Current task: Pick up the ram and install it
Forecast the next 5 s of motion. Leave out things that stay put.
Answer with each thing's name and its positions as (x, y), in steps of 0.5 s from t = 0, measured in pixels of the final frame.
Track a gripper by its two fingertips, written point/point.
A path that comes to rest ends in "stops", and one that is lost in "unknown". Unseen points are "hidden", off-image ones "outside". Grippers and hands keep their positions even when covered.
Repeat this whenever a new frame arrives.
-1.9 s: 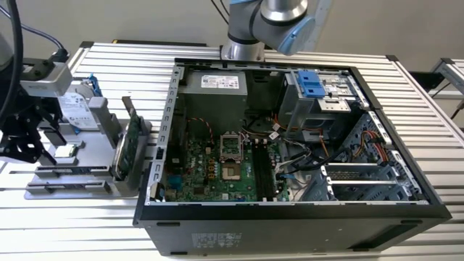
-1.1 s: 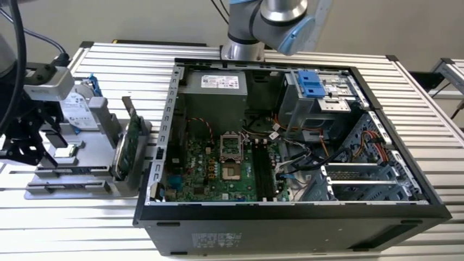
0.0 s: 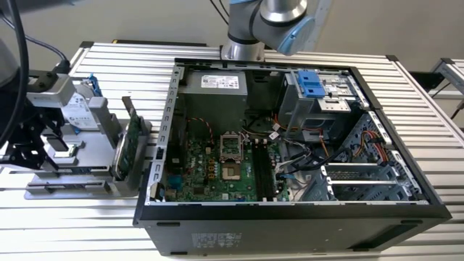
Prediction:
gripper: (42, 178)/(64, 137) (43, 179)/(64, 138) (43, 181)/(64, 140) (44, 184)/(65, 142) (44, 186)/(65, 145) (44, 189)/(65, 147) (44, 191)/(65, 149) (46, 193)/(66, 151) (47, 194)/(67, 152) stops

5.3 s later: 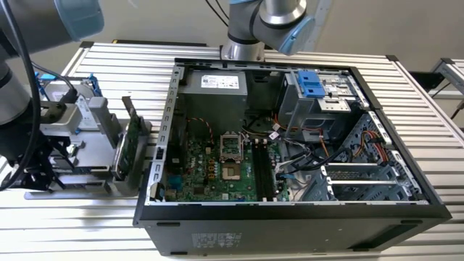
gripper: (50, 197)/(69, 156) (50, 198)/(70, 157) (51, 200)/(71, 159) (52, 201)/(71, 160) (54, 202)/(73, 161) (55, 204)/(74, 163) (56, 205)/(75, 164) (58, 206)/(76, 166) stops

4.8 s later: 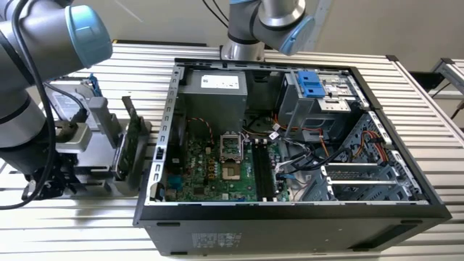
gripper: (60, 207)/(77, 167) (60, 207)/(77, 167) (60, 206)/(78, 166) (60, 206)/(78, 166) (60, 206)/(78, 166) (72, 188)/(72, 188) stops

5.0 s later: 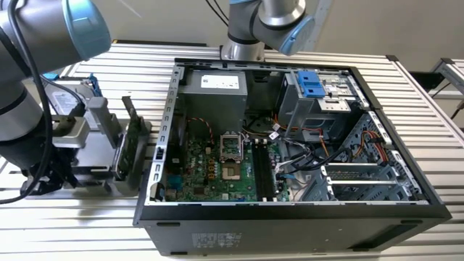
RAM stick: (64, 183) (63, 183) (62, 182) (61, 181) (61, 180) (60, 179) (59, 178) (58, 177) stops
gripper: (70, 186)/(70, 186) (70, 185)/(70, 185) (69, 184)/(69, 184) (68, 183)/(68, 183) (68, 183)/(68, 183) (67, 182)/(67, 182) (66, 181)/(66, 181) (65, 180)/(65, 180) stops

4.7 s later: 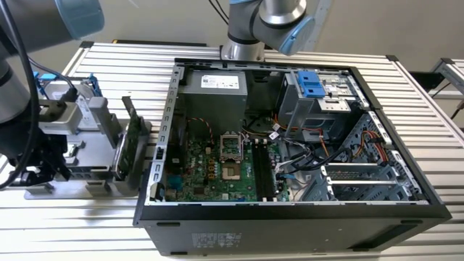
RAM stick: (56, 175) (55, 174) (54, 173) (53, 172) (52, 171) (50, 170) (49, 168) (48, 167) (46, 165) (45, 163) (43, 161)
gripper: (63, 178)/(63, 178) (63, 177)/(63, 177) (62, 176)/(62, 176) (60, 174)/(60, 174) (59, 173)/(59, 173) (57, 171)/(57, 171) (56, 170)/(56, 170) (55, 168)/(55, 168) (53, 167)/(53, 167) (52, 165)/(52, 165) (49, 162)/(49, 162)

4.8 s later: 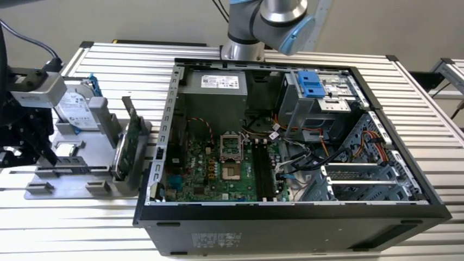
RAM stick: (44, 162) (42, 160) (40, 158) (39, 156) (37, 154) (36, 152) (34, 150) (32, 149) (31, 147) (29, 145) (28, 144)
gripper: (50, 163)/(50, 163) (48, 161)/(48, 161) (47, 160)/(47, 160) (46, 158)/(46, 158) (44, 156)/(44, 156) (42, 154)/(42, 154) (40, 152)/(40, 152) (39, 150)/(39, 150) (37, 149)/(37, 149) (36, 147)/(36, 147) (34, 146)/(34, 146)

